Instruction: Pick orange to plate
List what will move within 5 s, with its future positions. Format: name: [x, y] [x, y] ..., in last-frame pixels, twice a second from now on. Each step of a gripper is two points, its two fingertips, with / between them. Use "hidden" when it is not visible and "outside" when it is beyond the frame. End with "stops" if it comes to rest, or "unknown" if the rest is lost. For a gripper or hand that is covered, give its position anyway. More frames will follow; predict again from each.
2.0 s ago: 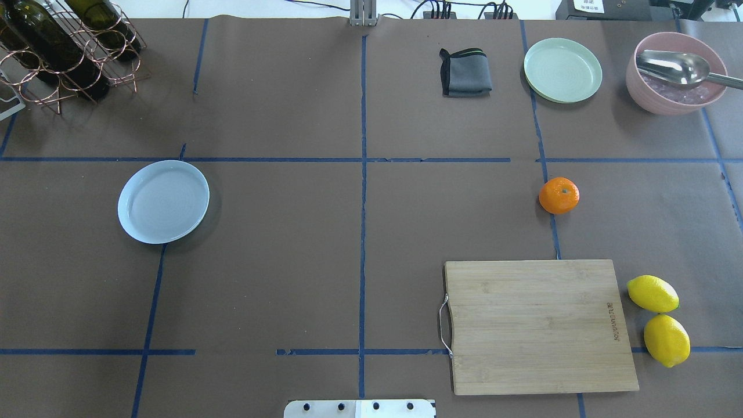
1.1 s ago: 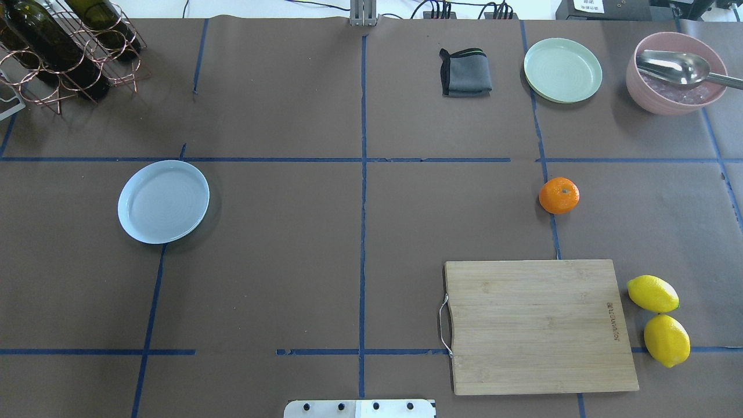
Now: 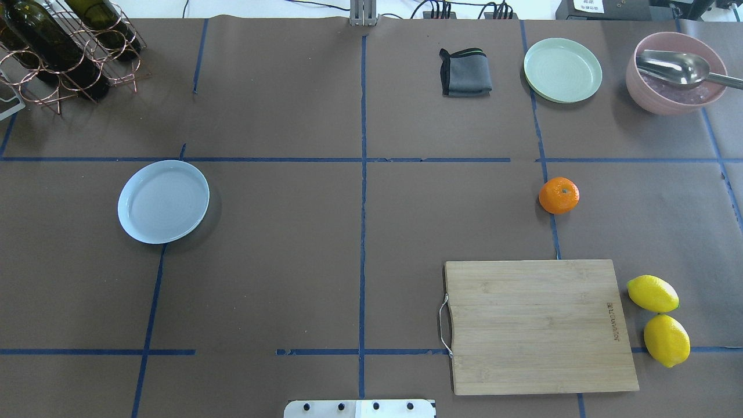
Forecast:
light blue plate: [164, 202] [164, 202] [164, 202] [164, 202] [168, 202] [180, 200] [204, 194] [321, 174] [365, 196] [367, 204] [367, 204]
robot's left gripper: outside [44, 142]/[83, 156] [94, 183]/[129, 186] [113, 197]/[132, 198] [121, 199]/[130, 200] [133, 196]/[134, 196] [184, 172]/[185, 173] [282, 173]/[283, 173] [325, 200]/[326, 200] [312, 201]/[329, 200] [210, 145]/[255, 159]

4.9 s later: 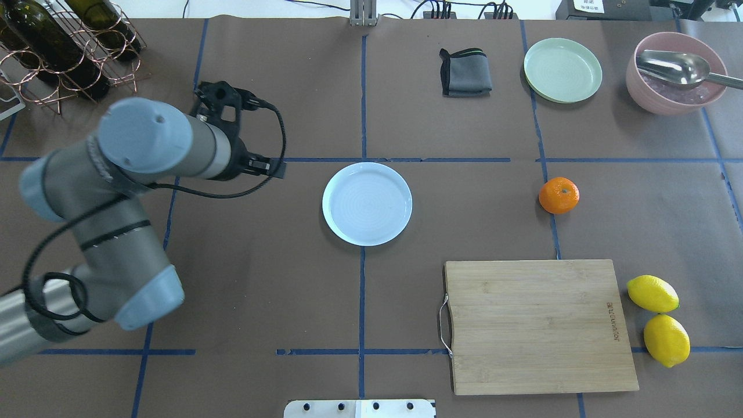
orange: [558, 195] [558, 195] [558, 195] [558, 195] [558, 195] [558, 195] [558, 195] [558, 195] [552, 192] [537, 184] [514, 176]
robot's left gripper: [231, 158]/[275, 169] [46, 73]/[90, 102] outside outside outside outside outside stops
robot's right gripper: outside outside outside outside outside [700, 145]/[740, 137] [599, 163]/[640, 155] [560, 178]/[602, 169] [557, 190]/[598, 181] [552, 192]/[582, 184] [507, 168]/[538, 162]

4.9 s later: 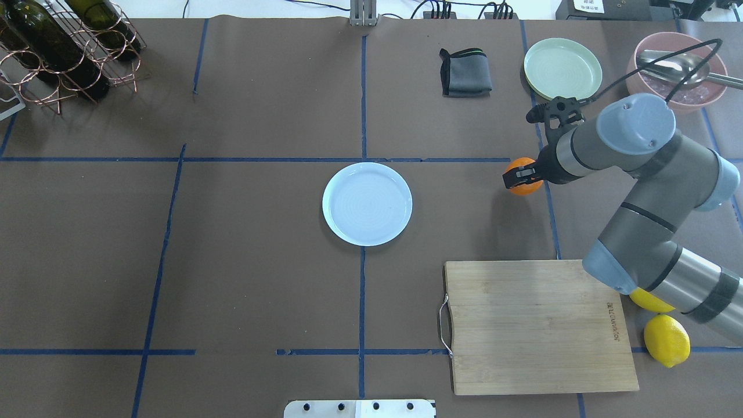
orange: [524, 176] [456, 176] [387, 175] [369, 185] stops
robot's right gripper: [518, 173]/[549, 166] [425, 151]/[459, 148] [363, 164]/[396, 163] [355, 185]/[389, 185] [355, 169]/[399, 171] [423, 114]/[472, 113] [582, 76]/[628, 64] [742, 75]/outside outside outside outside

